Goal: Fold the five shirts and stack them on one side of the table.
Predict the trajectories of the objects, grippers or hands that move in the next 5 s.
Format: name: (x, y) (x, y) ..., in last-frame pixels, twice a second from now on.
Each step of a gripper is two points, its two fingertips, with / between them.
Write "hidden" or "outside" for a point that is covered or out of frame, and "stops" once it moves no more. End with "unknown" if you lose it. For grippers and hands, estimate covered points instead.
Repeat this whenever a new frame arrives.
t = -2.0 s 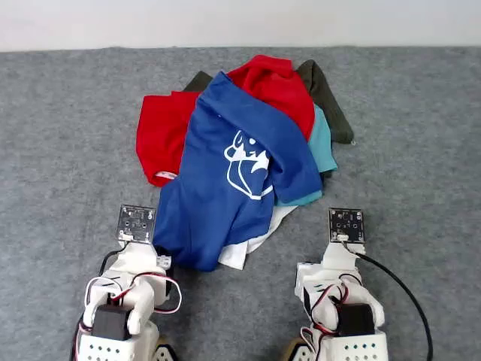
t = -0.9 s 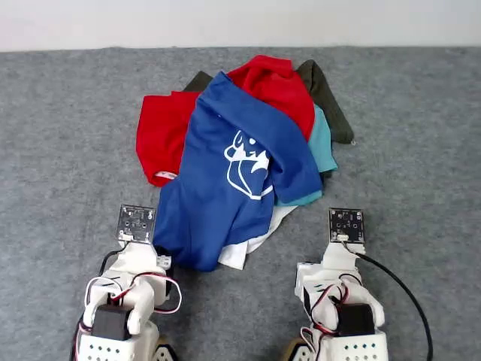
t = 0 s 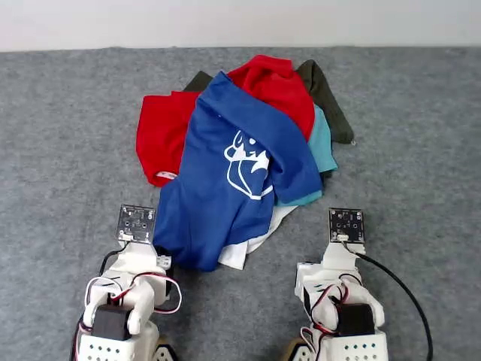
blue shirt with white print: (229, 174) (229, 174) (229, 174) (229, 174) (229, 174) (229, 174) (226, 173) (193, 156) (92, 140) (74, 169) (55, 199)
left gripper: (153, 254)/(159, 254) (173, 258)/(179, 260) (160, 245)/(166, 250) (154, 212)/(165, 221) (172, 193)/(201, 214) (204, 188)/(235, 214) (229, 193)/(242, 204) (188, 153)/(193, 157) (74, 123)/(81, 128) (104, 145)/(116, 153) (134, 167)/(152, 178)

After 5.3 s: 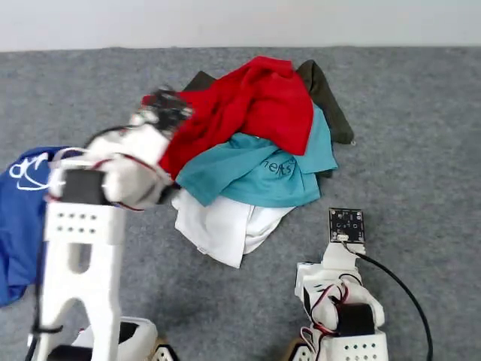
red shirt: (224, 117) (224, 117) (224, 117) (223, 116) (203, 110) (194, 108) (192, 108) (192, 108) (192, 108) (192, 108) (115, 101)
teal shirt: (263, 162) (263, 162) (263, 161) (259, 155) (188, 119) (69, 139) (42, 148) (51, 148) stops
white shirt: (230, 217) (230, 217) (231, 214) (224, 200) (118, 150) hidden (3, 190) (18, 194) stops
left gripper: (153, 180)/(174, 193) (192, 184)/(222, 211) (209, 183)/(236, 207) (205, 161)/(215, 169) (110, 112)/(116, 116) outside outside (0, 120)/(9, 119) (104, 120)/(134, 132) (149, 139)/(167, 153) (65, 95)/(76, 101)

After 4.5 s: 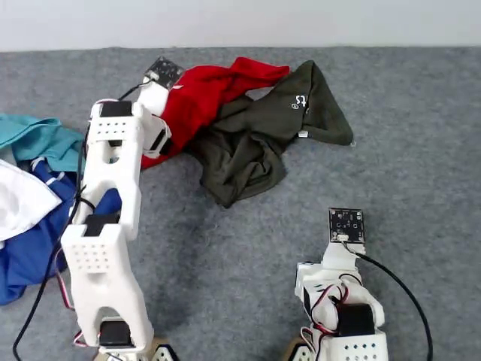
red shirt: (192, 108) (115, 101) (60, 112) (36, 148) (37, 158) (38, 165) stops
white shirt: (18, 196) (18, 196) (19, 197) (21, 202) (23, 204) stops
left gripper: (149, 139)/(167, 153) (65, 95)/(76, 101) (15, 69)/(21, 71) outside outside (172, 137)/(194, 155) (202, 175)/(218, 190) (183, 154)/(190, 160) (180, 140)/(193, 153) (197, 164)/(210, 180) (199, 158)/(207, 170)

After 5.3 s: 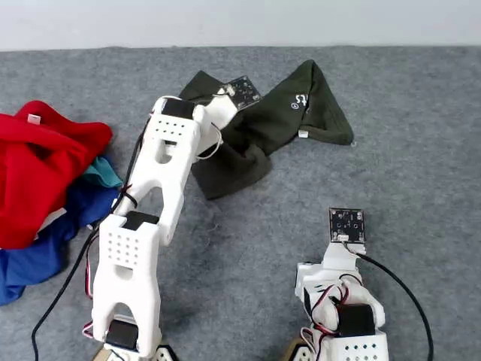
dark olive shirt: (253, 129) (253, 129) (253, 129) (253, 129) (253, 129) (252, 128) (249, 129) (236, 139) (213, 157) (210, 159) (207, 160)
left gripper: (196, 144)/(203, 151) (203, 160)/(217, 181) (203, 163)/(217, 186) (201, 162)/(214, 183) (205, 168)/(215, 184) (210, 174)/(215, 181) (188, 184)/(193, 190) (140, 216)/(146, 221) (93, 244)/(99, 247) (88, 246)/(94, 249) (82, 249)/(88, 251)
right gripper: (323, 268)/(329, 268) (323, 268)/(329, 268) (323, 268)/(329, 268) (323, 268)/(329, 268) (323, 268)/(329, 268) (323, 268)/(329, 268) (323, 268)/(329, 268) (323, 268)/(329, 268) (323, 268)/(329, 268) (325, 251)/(331, 251) (326, 235)/(333, 235)

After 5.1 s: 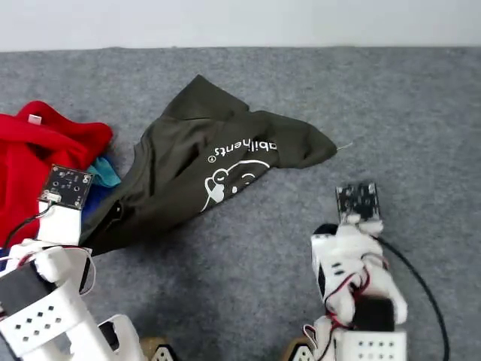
dark olive shirt: (206, 160) (206, 160) (206, 160) (206, 162) (206, 167) (208, 171) (210, 175) (210, 176) (211, 177) (214, 180) (216, 183)
left gripper: (81, 249)/(87, 251) (81, 249)/(87, 251) (81, 249)/(87, 251) (81, 249)/(87, 251) (81, 249)/(87, 251) (85, 248)/(91, 250) (89, 246)/(95, 249) stops
right gripper: (326, 232)/(333, 232) (306, 184)/(314, 183) (259, 156)/(269, 152) (244, 168)/(253, 164) (273, 186)/(280, 184) (278, 193)/(286, 190) (276, 199)/(284, 195) (278, 221)/(286, 217) (280, 235)/(288, 231) (277, 221)/(286, 217) (273, 207)/(283, 203)

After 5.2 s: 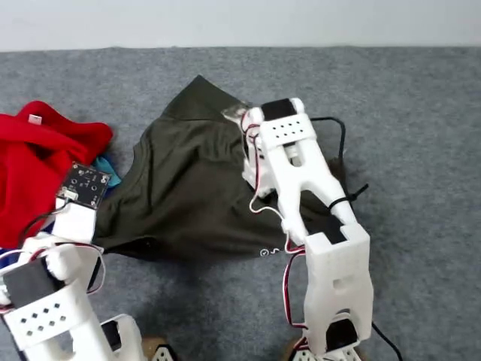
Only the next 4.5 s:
dark olive shirt: (217, 184) (217, 184) (217, 184) (217, 184) (217, 182) (217, 181) (217, 183) (217, 180) (212, 168) (207, 159)
left gripper: (92, 247)/(98, 250) (94, 247)/(100, 250) (94, 247)/(100, 250) (94, 247)/(100, 250) (94, 247)/(100, 250) (94, 247)/(100, 250) (94, 247)/(100, 250) (94, 247)/(100, 250) (74, 223)/(80, 225) (57, 203)/(63, 205)
right gripper: (272, 202)/(283, 197) (253, 194)/(269, 186) (244, 192)/(261, 184) (241, 196)/(252, 190) (242, 186)/(250, 182) (246, 185)/(256, 180) (247, 202)/(259, 196) (246, 189)/(253, 185) (274, 145)/(281, 141) (296, 119)/(303, 114)

